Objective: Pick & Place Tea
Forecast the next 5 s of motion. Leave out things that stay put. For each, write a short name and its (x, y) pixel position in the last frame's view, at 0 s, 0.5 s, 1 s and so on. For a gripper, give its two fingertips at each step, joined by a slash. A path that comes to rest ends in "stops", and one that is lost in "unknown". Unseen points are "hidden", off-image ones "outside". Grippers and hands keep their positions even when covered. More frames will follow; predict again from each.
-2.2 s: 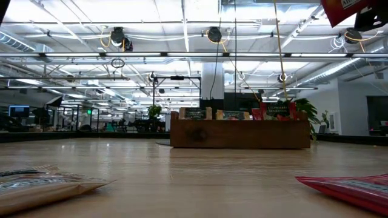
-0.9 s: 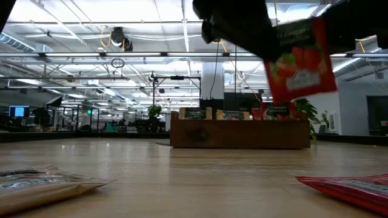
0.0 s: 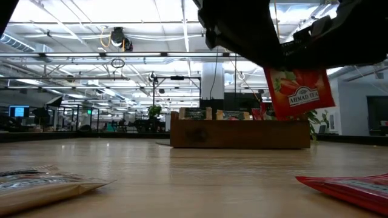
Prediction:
red strawberry tea sachet: (298, 80) (298, 68) (282, 94) (276, 107) (278, 115) (278, 118) (277, 119) (276, 120) stops
robot's left gripper: (278, 67)/(281, 65) (218, 41)/(214, 35) (215, 62)/(212, 61) (218, 65)/(216, 64) (210, 70)/(206, 71) (211, 70)/(207, 71) (218, 75)/(217, 76) (217, 74)/(216, 75) (216, 73)/(215, 74) (217, 73)/(215, 73) (214, 71)/(213, 71)
robot's right gripper: (284, 59)/(284, 59) (293, 53)/(293, 53) (274, 81)/(274, 81) (268, 96)/(268, 96) (270, 106)/(270, 106) (270, 77)/(267, 82) (271, 83)/(271, 83) (277, 107)/(277, 107) (266, 69)/(266, 69) (266, 101)/(266, 101) (262, 69)/(262, 69)

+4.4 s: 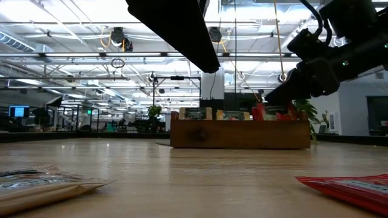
tan vanilla tea sachet: (33, 188) (33, 188) (33, 188) (33, 188) (78, 181) (142, 170) (137, 170) (142, 172) (147, 173) (152, 175) (174, 170)
robot's left gripper: (217, 73)/(215, 73) (215, 72)/(214, 72) (146, 70)/(133, 64) outside (20, 190)/outside (113, 175)/(93, 186) (43, 145)/(11, 152) (108, 162)/(103, 170) (131, 155)/(127, 162) (81, 180)/(57, 190) (140, 174)/(134, 182)
robot's right gripper: (264, 98)/(264, 98) (264, 91)/(264, 91) (307, 16)/(307, 16) (288, 17)/(288, 17) (276, 35)/(276, 35) (283, 69)/(283, 69) (199, 108)/(199, 108) (188, 164)/(188, 164) (198, 165)/(198, 165) (207, 175)/(207, 175) (215, 177)/(215, 177)

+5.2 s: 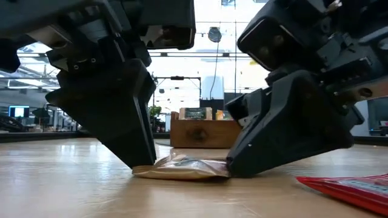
tan vanilla tea sachet: (183, 168) (206, 169) (206, 169) (206, 169) (206, 169) (200, 162) (197, 160) (196, 159) (195, 157) (194, 144) (201, 79)
robot's left gripper: (133, 175)/(127, 183) (114, 176)/(102, 184) (141, 130)/(136, 132) (180, 122)/(183, 121) (172, 127)/(174, 127) (174, 128)/(177, 127) (170, 142)/(176, 121) (167, 162)/(173, 147) (178, 159)/(179, 155) (179, 146)/(179, 146) (178, 63)/(178, 63)
robot's right gripper: (218, 165)/(218, 165) (228, 139)/(228, 139) (243, 133)/(243, 133) (234, 145)/(234, 145) (226, 146)/(226, 146) (227, 192)/(227, 192) (233, 203)/(233, 203) (239, 209)/(239, 209) (236, 206)/(236, 206) (226, 164)/(226, 164) (243, 45)/(242, 45)

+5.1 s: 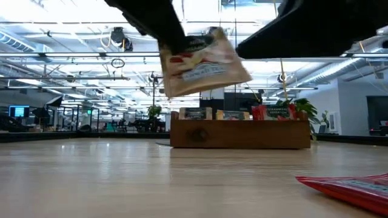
tan vanilla tea sachet: (203, 63) (182, 57) (192, 55) (197, 52) (210, 56) (229, 54) (232, 46) (227, 48) (210, 54) (202, 75) (197, 109)
robot's left gripper: (184, 54)/(184, 54) (183, 33)/(183, 33) (180, 39)/(180, 39) (185, 37)/(185, 37) (184, 11)/(184, 9) (202, 21)/(207, 2) (220, 30)/(228, 15) (230, 35)/(230, 34) (208, 43)/(208, 43) (200, 66)/(200, 66) (197, 105)/(197, 105)
robot's right gripper: (238, 48)/(237, 48) (198, 5)/(194, 32) outside/(193, 23) (194, 39)/(193, 50) (214, 76)/(214, 76) (232, 46)/(232, 46) (230, 45)/(230, 45) (230, 45)/(230, 45) (231, 81)/(228, 80) (247, 76)/(243, 74) (257, 59)/(254, 58)

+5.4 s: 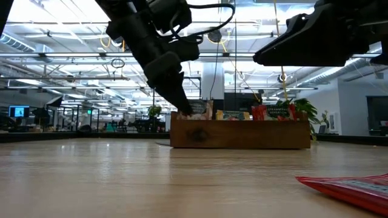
red strawberry tea sachet: (370, 193) (370, 193) (370, 193) (370, 193) (370, 193) (370, 193) (370, 193) (370, 193) (370, 193) (364, 192) (337, 190)
robot's left gripper: (190, 115)/(191, 115) (197, 96)/(199, 94) (201, 74)/(202, 74) (192, 98)/(192, 98) (188, 110)/(188, 110) (210, 87)/(210, 87) (204, 112)/(205, 112) (204, 110)/(204, 110) (214, 63)/(214, 63) (247, 118)/(247, 118) (257, 115)/(257, 114)
robot's right gripper: (257, 58)/(253, 57) (256, 54)/(253, 55) (257, 52)/(254, 53) (257, 51)/(254, 52) (257, 51)/(254, 52) (257, 51)/(254, 52) (256, 49)/(253, 50) (257, 51)/(254, 52) (360, 19)/(350, 21) outside outside

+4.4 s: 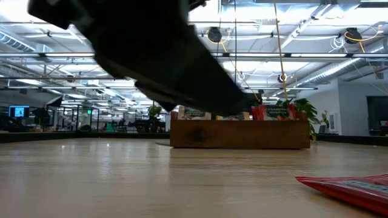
red strawberry tea sachet: (370, 193) (343, 190) (316, 188) (289, 186) (286, 183) (278, 181) (273, 180) (272, 180) (271, 179) (271, 177) (270, 175)
robot's left gripper: (239, 114)/(238, 113) (256, 116)/(256, 115) (244, 131)/(244, 130) (237, 141)/(237, 141) (213, 161)/(213, 160) (215, 137)/(214, 129) (196, 140)/(206, 111) (187, 162)/(205, 131) (194, 186)/(214, 159) (165, 201)/(169, 181) (207, 184)/(210, 176)
robot's right gripper: outside outside outside (371, 166)/(370, 166) (367, 152)/(367, 152) outside outside outside outside stops

